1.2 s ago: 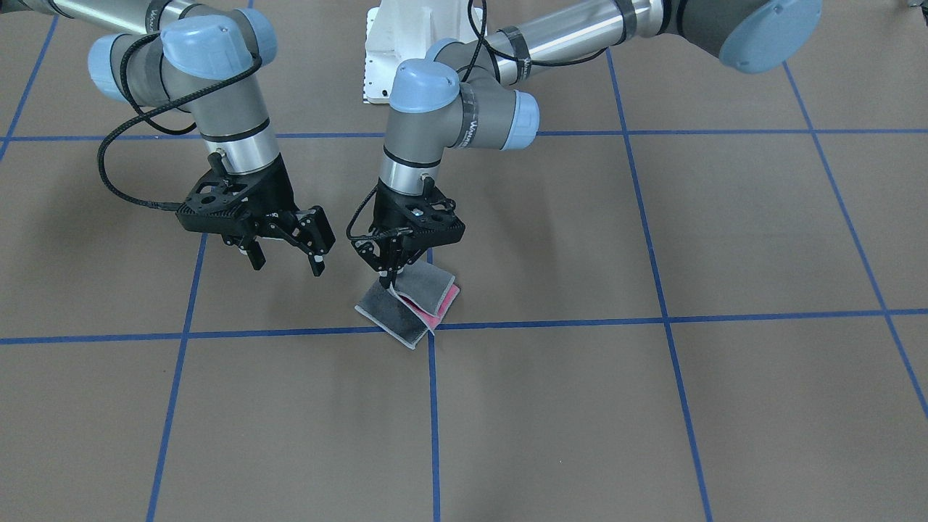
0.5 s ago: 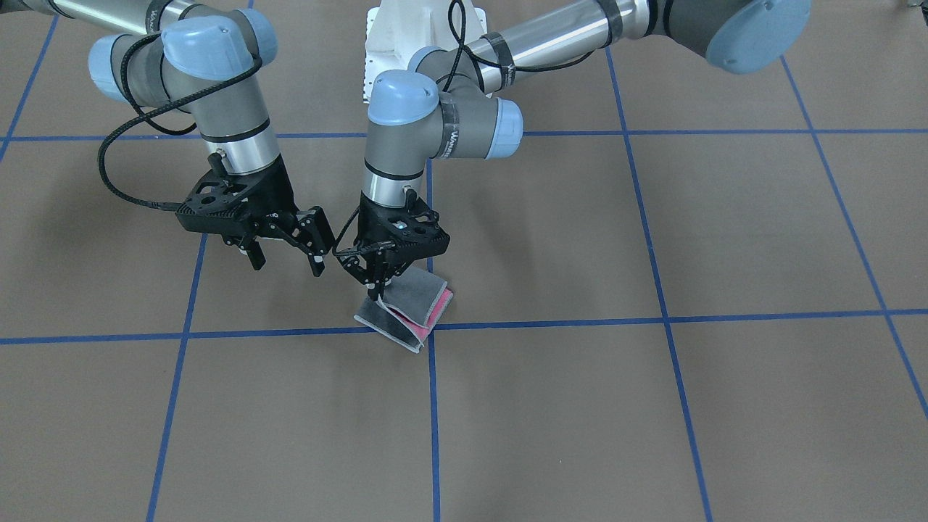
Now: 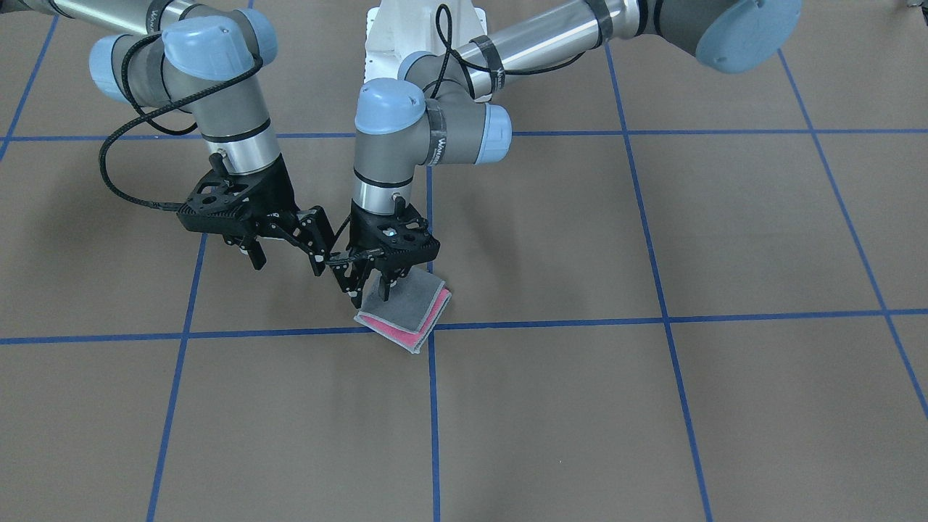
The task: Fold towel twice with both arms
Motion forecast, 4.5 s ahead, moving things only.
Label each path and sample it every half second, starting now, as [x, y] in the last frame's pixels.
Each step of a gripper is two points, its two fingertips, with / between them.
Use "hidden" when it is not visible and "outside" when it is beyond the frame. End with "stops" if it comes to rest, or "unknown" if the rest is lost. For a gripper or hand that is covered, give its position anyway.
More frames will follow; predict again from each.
robot's left gripper: [381, 300]/[358, 306] [412, 289]/[356, 298] [537, 271]/[480, 271] [747, 267]/[684, 255] outside/[886, 225] outside outside outside outside outside
robot's right gripper: [318, 272]/[265, 265] [295, 276]/[238, 272] [192, 273]/[130, 275] [27, 251]/outside outside outside stops

